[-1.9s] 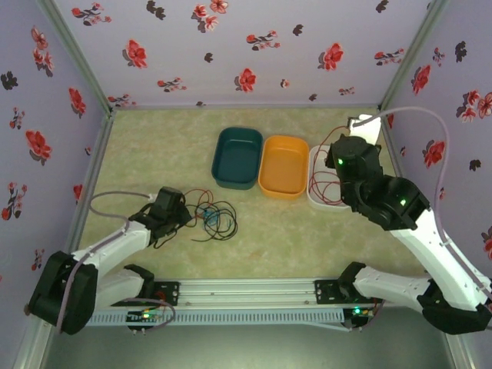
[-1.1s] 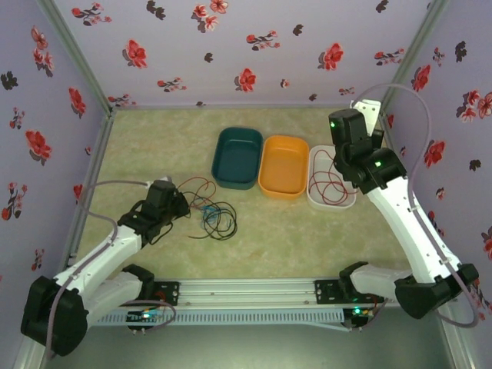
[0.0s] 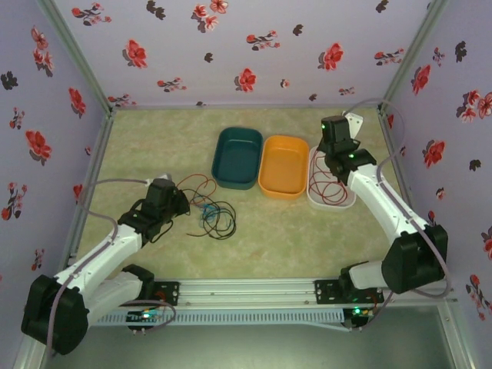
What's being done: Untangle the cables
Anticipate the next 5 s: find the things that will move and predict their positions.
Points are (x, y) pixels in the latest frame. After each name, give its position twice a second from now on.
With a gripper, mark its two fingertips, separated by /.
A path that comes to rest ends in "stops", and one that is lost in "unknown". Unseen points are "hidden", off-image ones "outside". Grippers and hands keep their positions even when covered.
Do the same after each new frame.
robot's left gripper: (182, 199)/(183, 198) (182, 198)/(183, 197) (183, 198)/(183, 197) (183, 198)/(184, 198) (183, 198)/(184, 198) (183, 198)/(183, 198) (183, 196)/(184, 195) (189, 191)/(190, 191) (191, 192)/(192, 192) stops
robot's right gripper: (339, 139)/(340, 140) (347, 149)/(347, 150) (346, 175)/(346, 175) (339, 180)/(340, 180) (336, 177)/(339, 179) (338, 171)/(351, 178) (331, 163)/(346, 169) (258, 166)/(270, 165) (227, 181)/(234, 183) (218, 181)/(225, 183) (219, 180)/(226, 182)

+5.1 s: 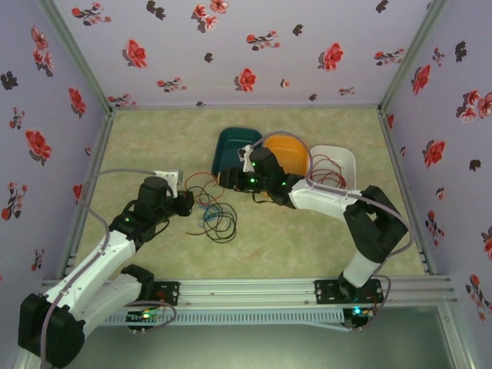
red cable: (204, 188) (204, 189) (204, 189) (207, 188) (213, 187) (238, 177) (275, 163) (322, 168) (329, 175) (329, 181) (329, 184)
black cable: (207, 204) (207, 204) (207, 204) (205, 207) (202, 210) (199, 214) stops
thin blue cable: (210, 211) (210, 211) (210, 211) (211, 209) (208, 209) (200, 212) stops
robot's left gripper: (191, 194)/(192, 194) (191, 195)/(192, 195) (191, 195)/(192, 194) (187, 199)/(188, 199) (171, 214)/(176, 211) (168, 217)/(173, 214) (164, 219)/(175, 211) (159, 215)/(178, 203) stops
robot's right gripper: (219, 179)/(226, 181) (220, 187)/(228, 188) (218, 193)/(222, 194) (221, 184)/(221, 184) (233, 173)/(234, 173) (254, 158)/(255, 158) (305, 140)/(306, 140) (359, 133)/(359, 133) (371, 141)/(372, 141) (356, 153)/(357, 153) (342, 164)/(343, 164)

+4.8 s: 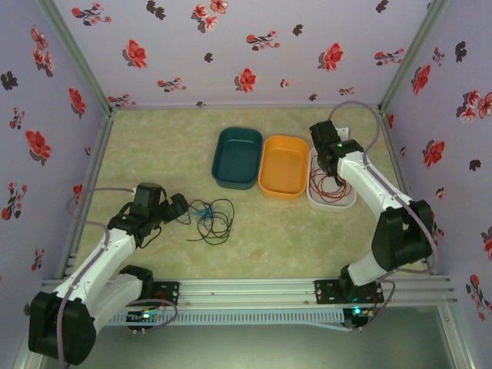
robot's right gripper: (346, 160)/(347, 160) (338, 164)/(339, 163) (323, 167)/(334, 165) (321, 158)/(336, 157) (337, 155)/(351, 155) (344, 160)/(351, 160) (347, 161)/(348, 161) (339, 156)/(339, 156) (331, 160)/(331, 161) (336, 169)/(339, 170) (341, 154)/(353, 157)

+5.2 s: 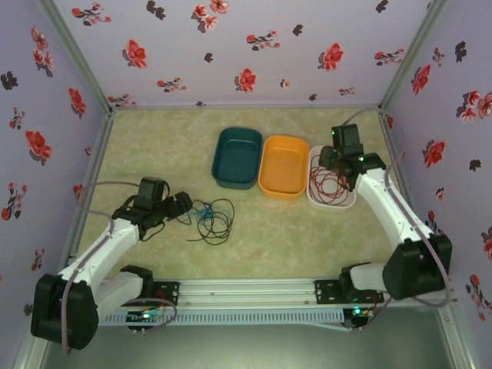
black cable: (215, 219) (215, 219) (215, 219) (215, 219) (218, 215) (225, 207) (230, 196) (239, 189) (251, 185) (266, 184) (275, 183)
black cable: (199, 214) (199, 214) (199, 214) (199, 214) (202, 213) (211, 210) (215, 206) (211, 207) (201, 212) (193, 217) (193, 216)
coiled black cable: (214, 229) (214, 229) (214, 229) (214, 229) (216, 230) (221, 233) (222, 236) stops
thin blue cable: (201, 212) (201, 212) (202, 212) (204, 211) (208, 207) (216, 199) (216, 194) (221, 193) (230, 196) (248, 208) (262, 213)
thin blue cable: (207, 215) (207, 215) (207, 215) (207, 215) (210, 211) (216, 204) (217, 198) (223, 199) (232, 205) (234, 214) (232, 219)
robot's left gripper: (166, 213)/(186, 202) (180, 213)/(198, 205) (184, 209)/(199, 202) (186, 209)/(197, 203) (191, 206)/(198, 202) (201, 204)/(205, 202) (202, 204)/(204, 203) (192, 207)/(195, 205) (179, 215)/(180, 215) (167, 224)/(167, 224) (162, 225)/(164, 224)
robot's right gripper: (326, 157)/(339, 160) (254, 189)/(264, 190) (232, 207)/(242, 208) (229, 210)/(232, 210) (230, 202)/(230, 202) (228, 193)/(229, 193) (235, 182)/(235, 182) (252, 179)/(252, 179) (270, 175)/(271, 175) (285, 174)/(286, 174) (298, 174)/(299, 174)

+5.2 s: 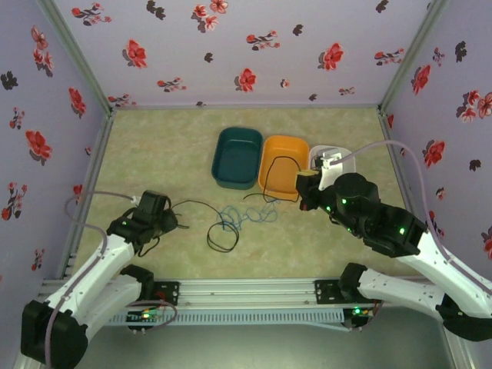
black cable: (277, 182) (271, 184) (269, 179) (270, 177) (281, 167) (297, 156) (300, 159) (290, 165) (282, 172) stops
thin blue cable: (262, 213) (261, 214) (261, 213) (261, 212) (258, 211) (238, 209) (205, 196) (198, 194) stops
robot's left gripper: (158, 224)/(170, 218) (189, 201)/(205, 202) (240, 206)/(253, 221) (260, 194)/(270, 203) (257, 204)/(257, 204) (241, 206)/(241, 206) (202, 190)/(202, 190) (193, 186)/(193, 186) stops
robot's right gripper: (298, 173)/(298, 173) (292, 173)/(293, 173) (287, 169)/(288, 169) (286, 168)/(287, 167) (298, 159)/(298, 159) (319, 145)/(320, 144) (316, 140)/(317, 140) (294, 146)/(295, 146) (291, 147)/(292, 147) (284, 157)/(284, 157) (285, 157)/(291, 158)

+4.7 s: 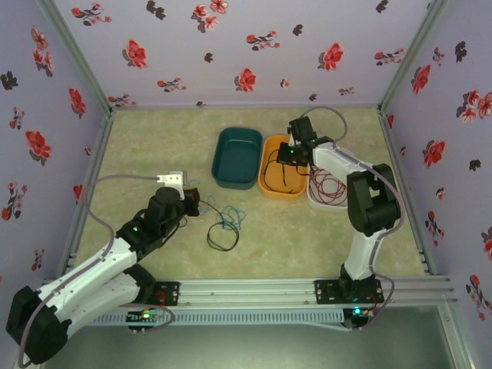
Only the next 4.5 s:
black cable: (194, 212) (194, 212) (194, 212) (194, 212) (194, 212) (194, 212) (193, 211) (192, 209) (186, 200) (180, 187)
thin blue cable: (199, 196) (199, 197) (197, 201) (187, 204) (184, 208) (189, 214) (188, 217) stops
thin blue cable: (231, 218) (231, 218) (231, 218) (231, 218) (231, 218) (231, 218) (229, 218) (228, 218) (221, 216) (211, 212)
robot's left gripper: (195, 188)/(195, 188) (196, 189)/(196, 189) (192, 190)/(192, 190) (176, 192)/(177, 192) (180, 199)/(180, 199) (180, 208)/(180, 208) (178, 215)/(179, 215) (178, 217)/(178, 217) (179, 217)/(179, 217) (183, 215)/(183, 215)
robot's right gripper: (282, 158)/(283, 158) (288, 156)/(298, 157) (295, 154)/(308, 156) (246, 192)/(257, 189) (221, 214)/(230, 208) (212, 208)/(219, 202) (208, 204)/(215, 198) (203, 207)/(210, 199) (199, 195)/(200, 195) (192, 173)/(193, 172)

